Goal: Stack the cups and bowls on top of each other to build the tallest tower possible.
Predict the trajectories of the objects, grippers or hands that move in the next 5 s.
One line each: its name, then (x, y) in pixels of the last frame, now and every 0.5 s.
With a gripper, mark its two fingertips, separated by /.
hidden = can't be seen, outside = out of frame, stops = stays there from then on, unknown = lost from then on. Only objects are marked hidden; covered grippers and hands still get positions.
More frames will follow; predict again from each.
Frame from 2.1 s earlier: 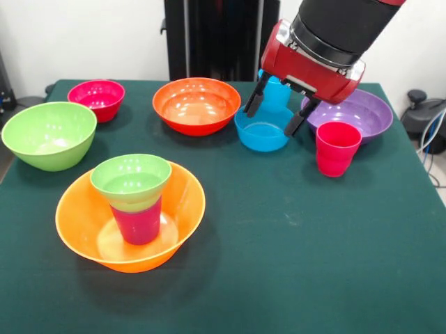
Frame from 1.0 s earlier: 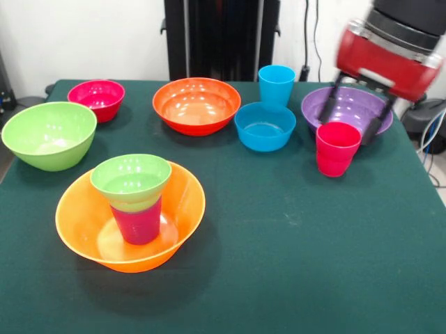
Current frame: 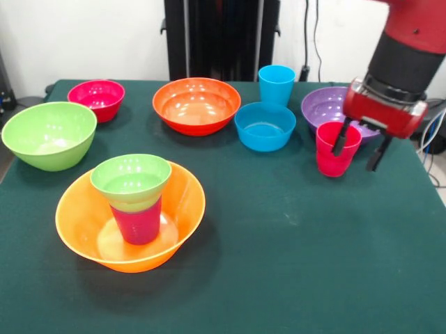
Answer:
pink plastic cup: (337, 148) (337, 148) (335, 146) (335, 146) (335, 146) (335, 146) (338, 145) (347, 143) (351, 142) (352, 140) (357, 136)
gripper: (370, 170)/(344, 159) (342, 164)/(320, 152) (330, 157)/(309, 146) (341, 150)/(319, 139) (346, 143)/(323, 133) (331, 142)/(310, 133) (336, 144)/(314, 137) (356, 147)/(332, 142) (360, 143)/(337, 139) (344, 134)/(335, 132) (341, 131)/(341, 131)

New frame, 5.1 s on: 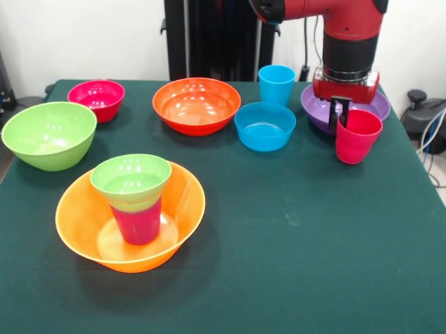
pink plastic cup: (358, 136) (358, 128) (322, 111) (244, 93) (179, 61) (103, 52) (60, 66) (79, 84) (116, 99) (143, 111) (135, 117)
gripper: (341, 131)/(341, 131) (346, 124)/(346, 124) (307, 103)/(307, 103) (223, 80)/(223, 80) (154, 47)/(154, 47) (72, 31)/(72, 31) (19, 58)/(19, 58) (51, 77)/(51, 77) (99, 92)/(99, 92) (119, 103)/(119, 103) (109, 111)/(109, 111)

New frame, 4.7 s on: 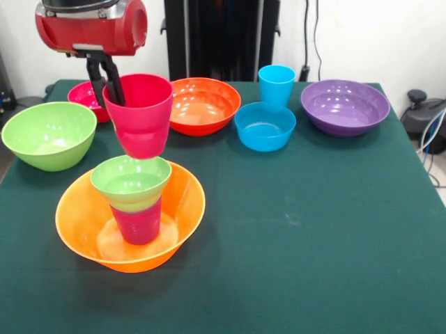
pink plastic cup: (139, 114) (132, 119) (141, 127) (165, 143) (162, 148) (134, 143) (120, 142) (129, 150) (137, 157) (128, 161) (117, 164)
small light green bowl: (131, 182) (131, 182) (131, 182) (131, 182) (132, 181) (132, 181) (132, 181) (133, 180) (136, 175) (126, 176) (118, 178)
gripper: (115, 107)/(115, 107) (108, 111)/(108, 111) (117, 120)/(117, 120) (145, 139)/(145, 139) (144, 146)/(144, 146) (121, 142)/(121, 142) (94, 133)/(94, 133) (107, 143)/(107, 143) (121, 153)/(121, 153) (109, 156)/(109, 156) (95, 159)/(95, 159)

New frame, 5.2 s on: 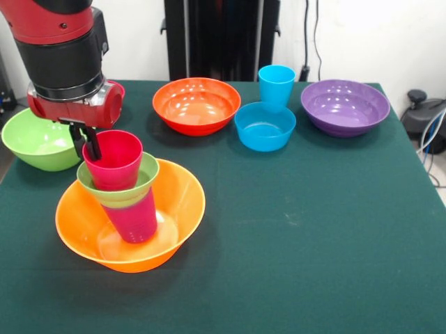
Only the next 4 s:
pink plastic cup: (115, 165) (115, 165) (116, 165) (118, 165) (121, 165) (125, 164) (128, 165) (139, 167) (136, 169)
small light green bowl: (118, 178) (119, 178) (121, 179) (123, 180) (128, 181) stops
gripper: (94, 159)/(94, 159) (94, 160)/(94, 160) (95, 160)/(95, 160) (97, 160)/(97, 160) (100, 160)/(100, 160) (104, 160)/(104, 160) (106, 160)/(106, 160) (121, 161)/(98, 158) (126, 161)/(99, 157)

